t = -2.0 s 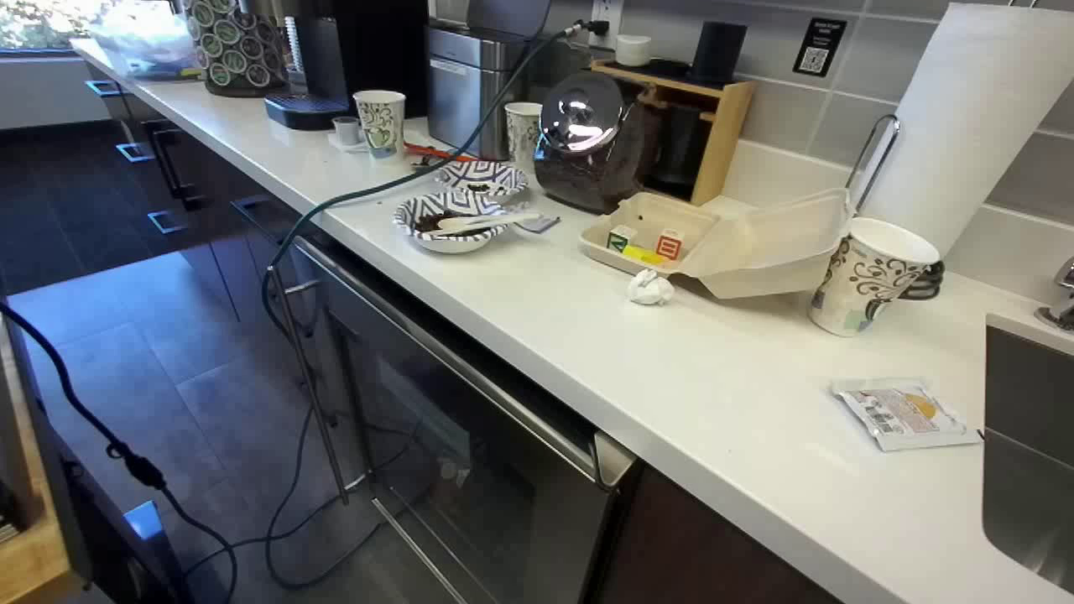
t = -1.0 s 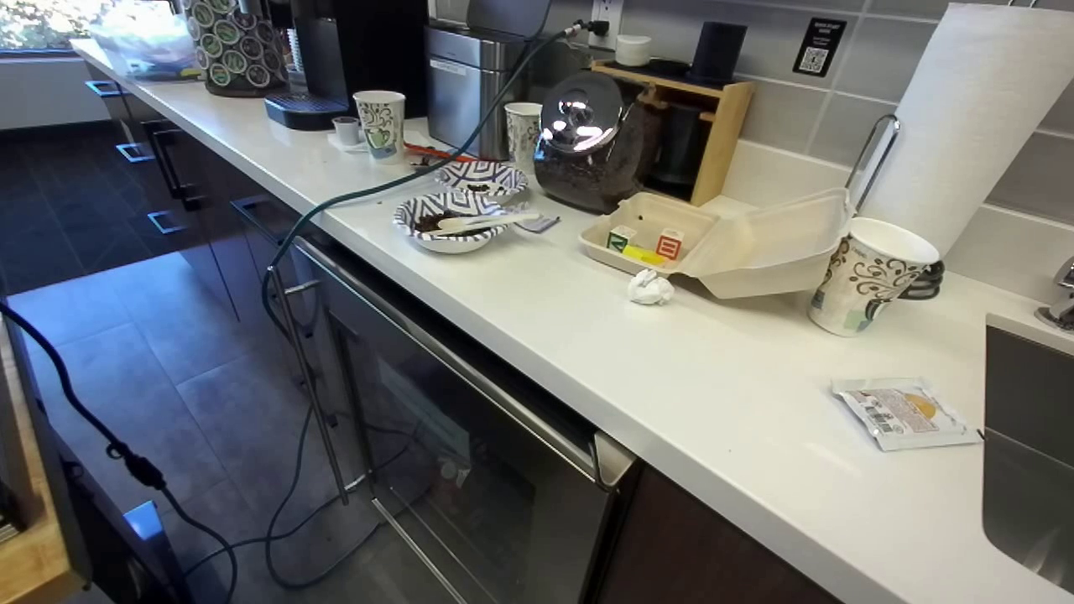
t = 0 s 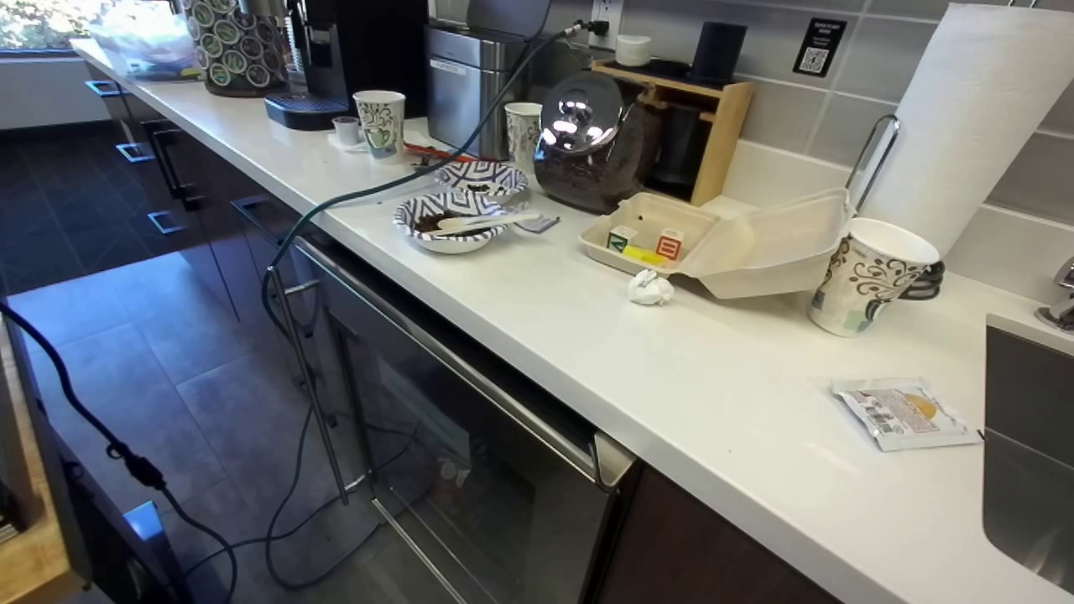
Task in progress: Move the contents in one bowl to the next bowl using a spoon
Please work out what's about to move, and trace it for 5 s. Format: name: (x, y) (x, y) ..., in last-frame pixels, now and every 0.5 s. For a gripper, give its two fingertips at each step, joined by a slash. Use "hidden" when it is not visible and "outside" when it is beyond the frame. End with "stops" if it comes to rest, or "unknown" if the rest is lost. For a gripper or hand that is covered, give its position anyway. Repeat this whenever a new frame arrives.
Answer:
gripper: (322, 68)/(306, 52) (382, 106)/(333, 75) (421, 113)/(361, 68) (436, 98)/(367, 44) (467, 167)/(407, 106) (541, 217)/(495, 157) (546, 223)/(507, 167) (557, 242)/(526, 186) (547, 235)/(519, 179) (541, 231)/(514, 177) (535, 234)/(512, 182)

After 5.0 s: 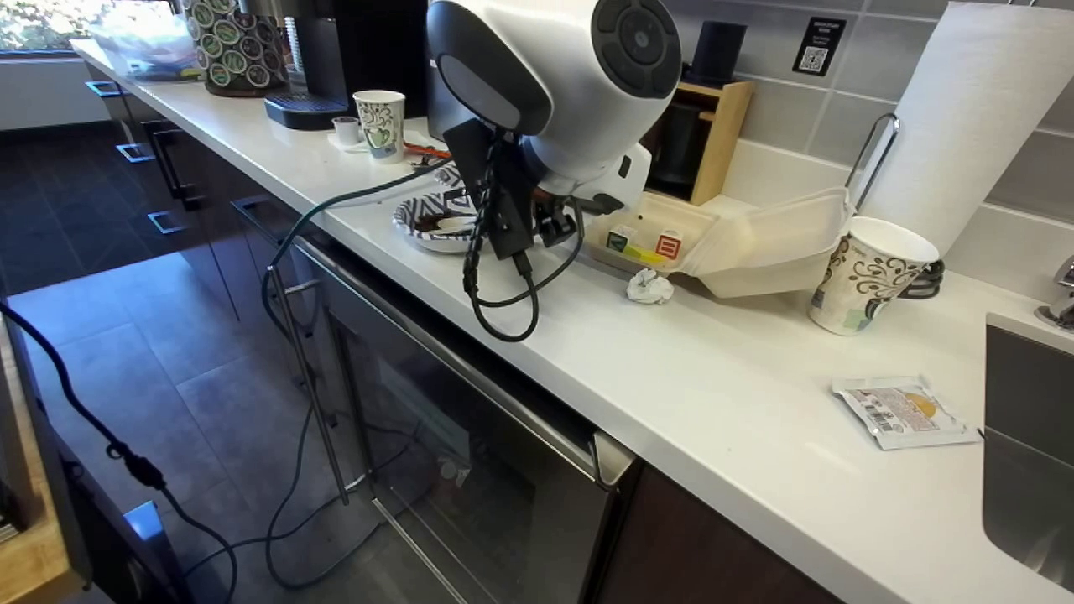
gripper: (535, 234)/(512, 182) (535, 229)/(515, 185) (534, 230)/(516, 188) (527, 228)/(510, 186) (523, 228)/(510, 194) (518, 210)/(517, 206) (526, 223)/(514, 194) (533, 232)/(509, 174) (529, 222)/(508, 170) (519, 204)/(512, 186) (515, 210)/(507, 192)

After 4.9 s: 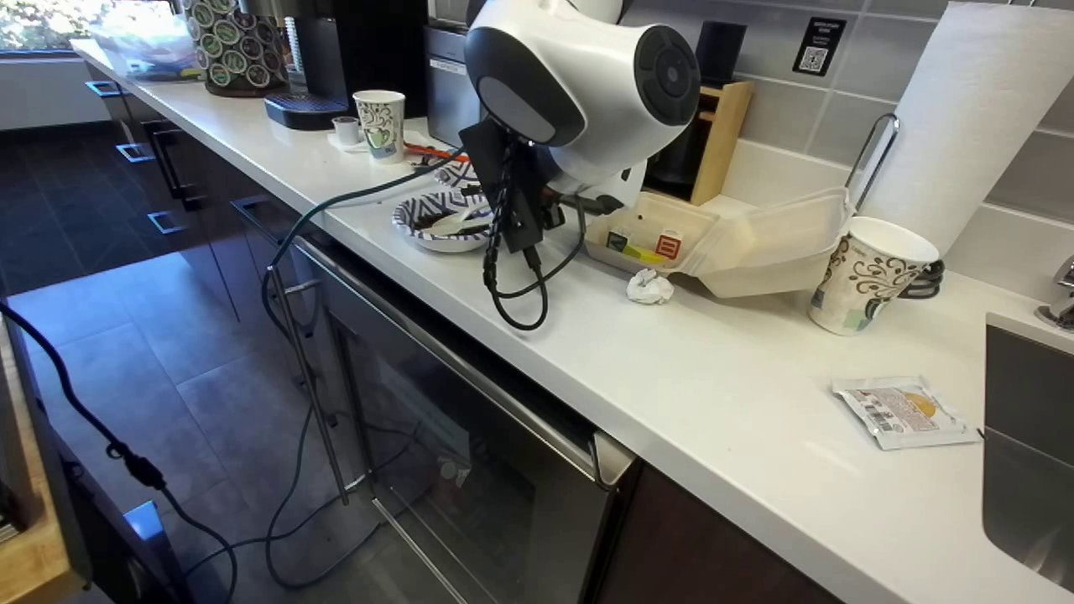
white plastic spoon: (475, 215) (472, 215) (470, 216) (473, 223) (473, 225) (473, 225) (473, 225) (473, 225) (473, 225) (485, 227) (498, 231)
gripper: (515, 206)/(509, 193) (515, 221)/(499, 185) (503, 205)/(501, 201) (517, 192)/(515, 189) (564, 167)/(563, 164) (546, 181)/(545, 178) (540, 176)/(539, 173) (542, 176)/(540, 172) (545, 189)/(544, 186) (551, 209)/(550, 207) (561, 215)/(560, 212)

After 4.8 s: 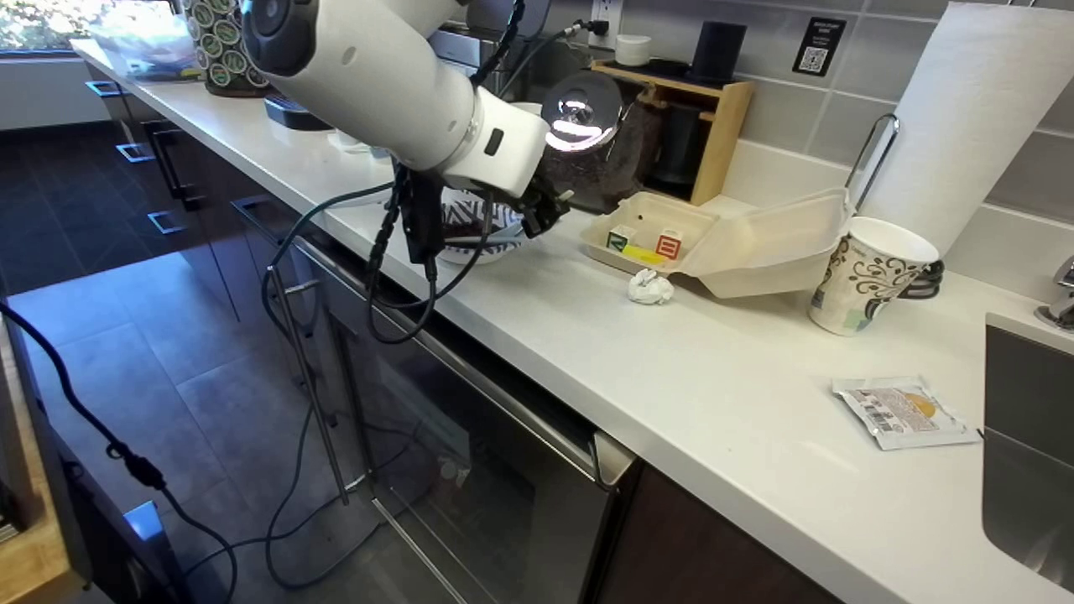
white plastic spoon: (493, 230) (506, 233) (497, 227) (487, 220) (480, 215) hidden hidden hidden (482, 211) stops
gripper: (560, 212)/(559, 209) (559, 208)/(558, 206) (547, 191)/(545, 188) (528, 201)/(527, 198) (510, 205)/(509, 202) (511, 207)/(511, 204) (514, 196)/(513, 193) (513, 185)/(512, 182) (518, 151)/(518, 147) (527, 106)/(526, 103) (529, 100)/(528, 97)

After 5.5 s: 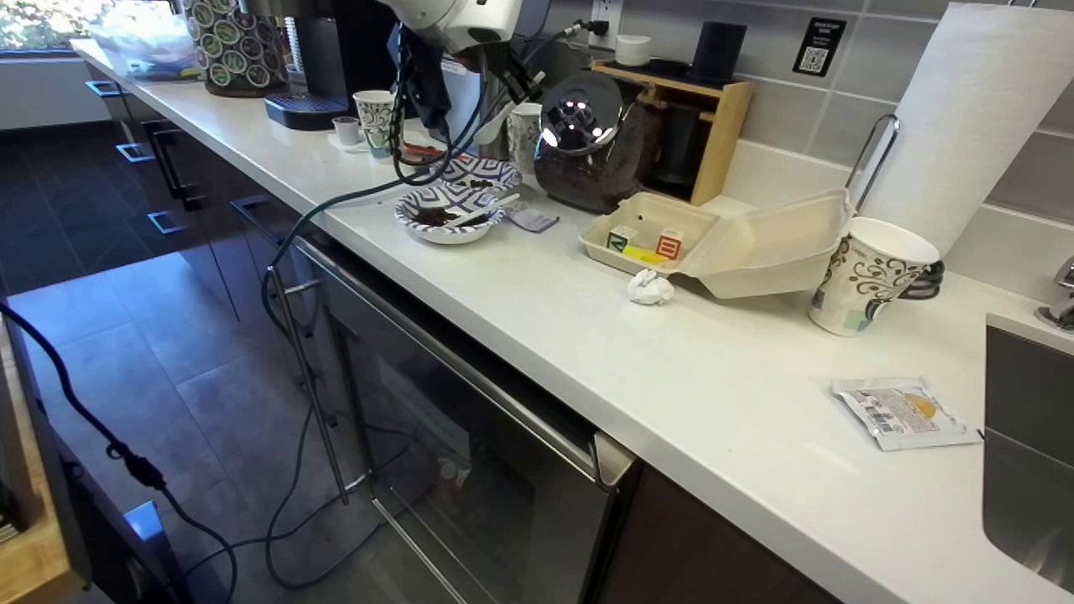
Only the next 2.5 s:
gripper: (535, 97)/(534, 95) (532, 115)/(531, 112) (496, 145)/(495, 142) (503, 178)/(502, 174) (514, 207)/(509, 186) (514, 242)/(506, 193)

